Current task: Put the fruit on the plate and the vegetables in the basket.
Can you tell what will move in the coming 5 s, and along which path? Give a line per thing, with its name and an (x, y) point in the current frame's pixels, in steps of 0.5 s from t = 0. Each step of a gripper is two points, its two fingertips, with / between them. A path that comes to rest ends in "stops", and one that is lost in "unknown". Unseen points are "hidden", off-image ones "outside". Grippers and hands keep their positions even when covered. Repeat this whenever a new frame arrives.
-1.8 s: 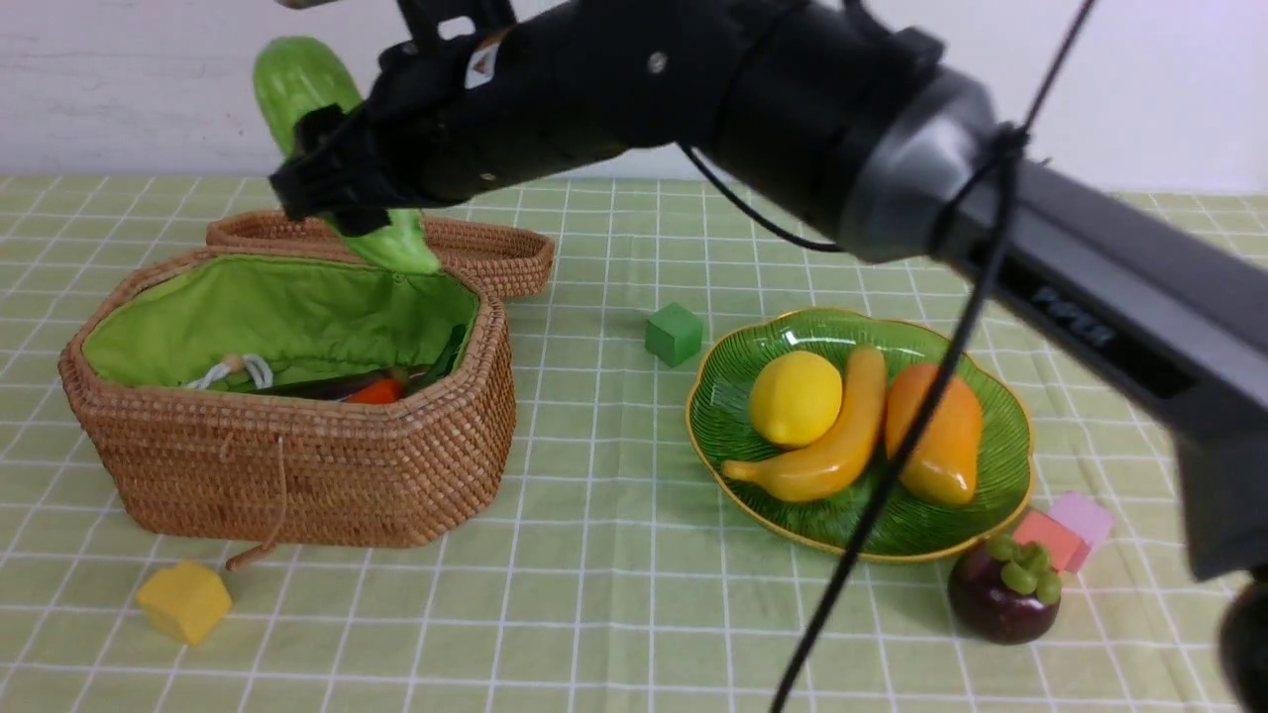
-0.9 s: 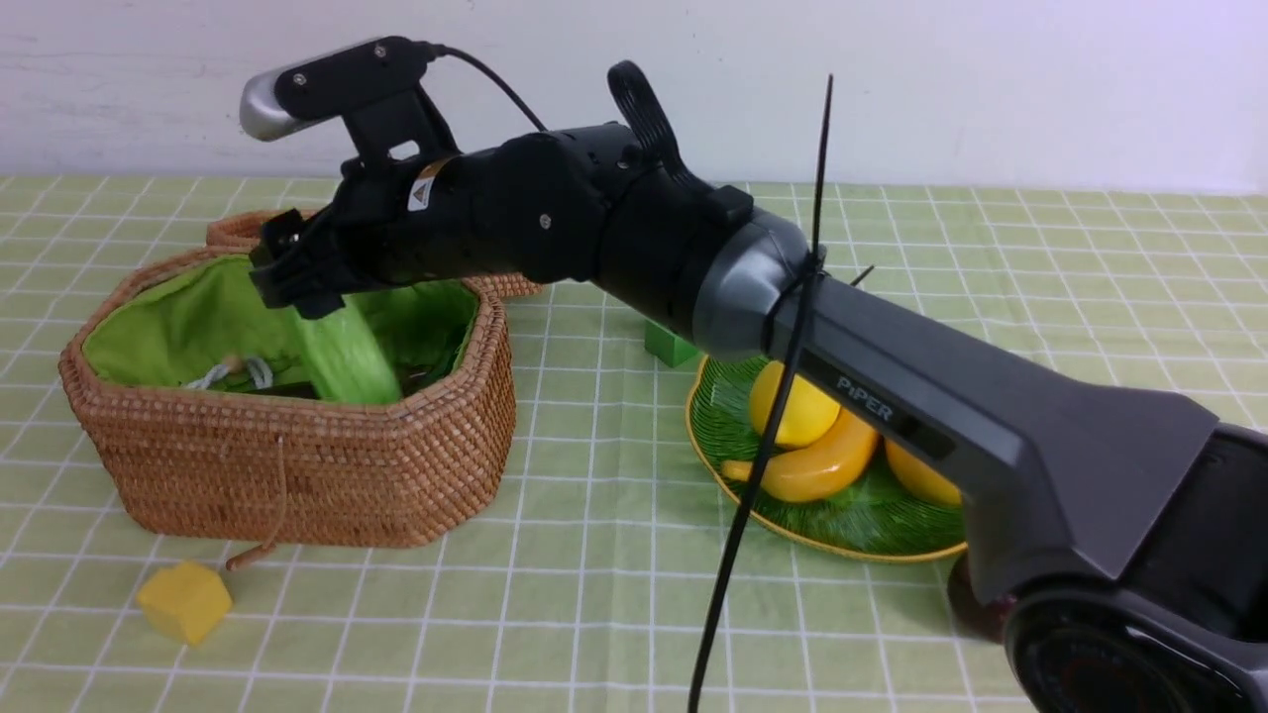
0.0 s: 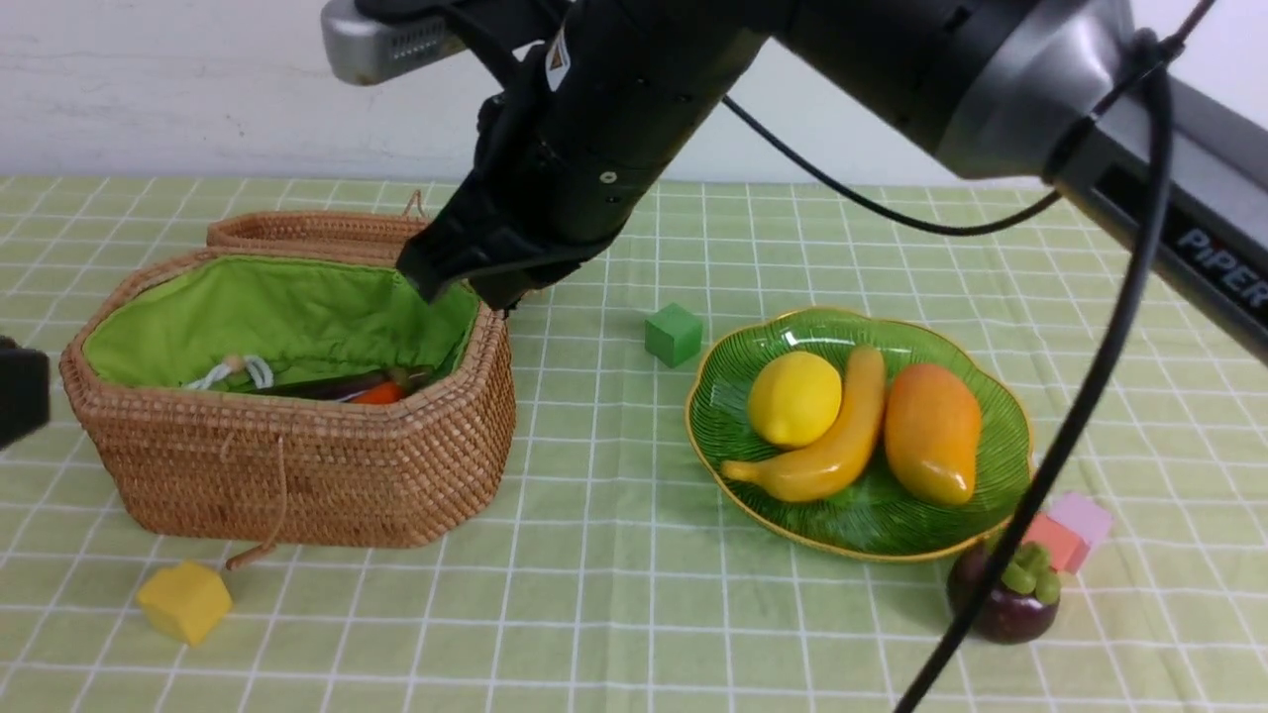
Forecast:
dark purple mangosteen: (1005, 590) (1005, 590) (1005, 590) (1005, 590) (1005, 590) (996, 595) (977, 605) (972, 608) (967, 611) (968, 593) (948, 420)
robot's left gripper: (15, 376)/(32, 384) (183, 538)/(193, 559) (186, 542)/(197, 566) (185, 553)/(196, 578) (184, 569)/(195, 595) (184, 571)/(196, 599) (184, 571)/(196, 600) (183, 570)/(196, 600) (183, 570)/(196, 601) (183, 569)/(197, 602) (186, 453)/(203, 484)
robot's right gripper: (495, 283)/(495, 283) (1008, 374)/(1011, 373) (969, 599)/(1069, 569) (955, 622)/(1043, 588) (974, 598)/(1068, 563) (957, 596)/(1043, 558) (924, 617)/(1014, 590) (911, 629)/(1002, 605) (907, 638)/(996, 615) (918, 620)/(1011, 599) (917, 414)/(1016, 398)

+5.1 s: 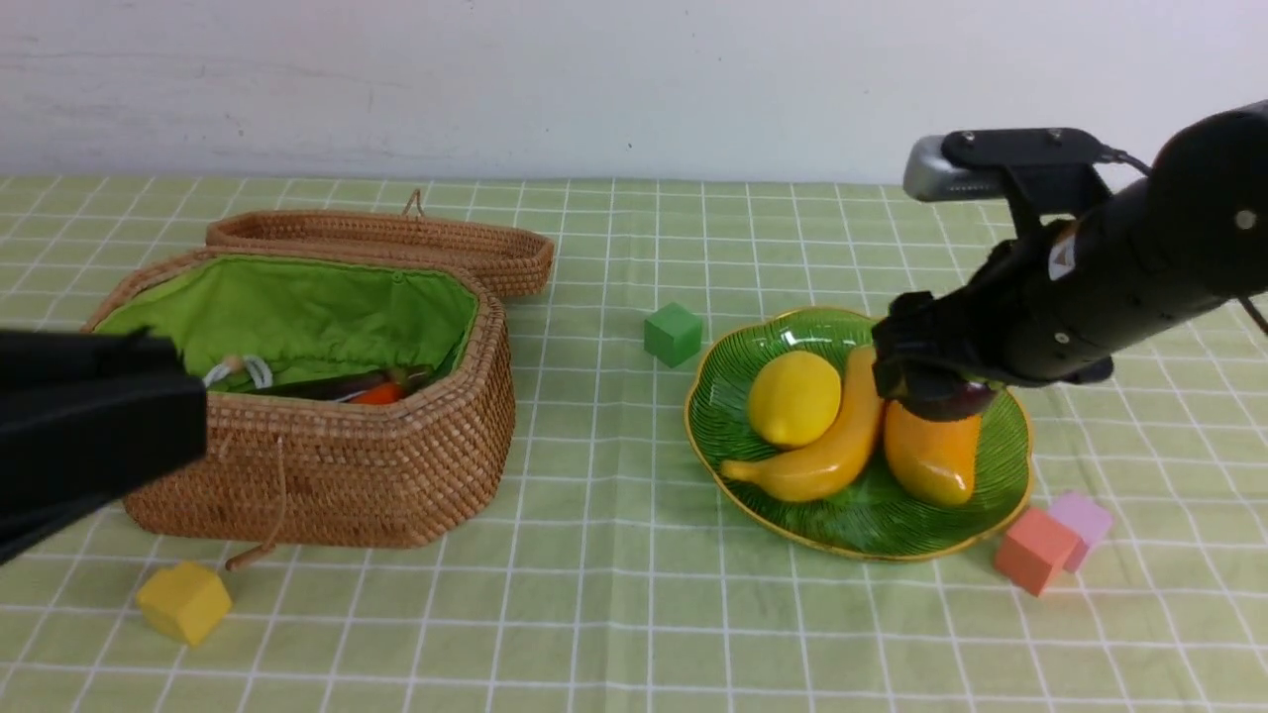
dark purple mangosteen: (943, 374) (888, 400) (890, 428) (889, 501) stops
robot's left gripper: (181, 384)/(198, 412) (165, 299)/(185, 326) (166, 299)/(185, 325) (165, 297)/(185, 323) (180, 331)/(194, 352) (30, 698)/(30, 699) outside outside stops
robot's right gripper: (885, 381)/(980, 367) (836, 411)/(922, 397) (834, 435)/(929, 418) (857, 411)/(945, 397) (1179, 321)/(1179, 321) outside outside outside outside outside outside

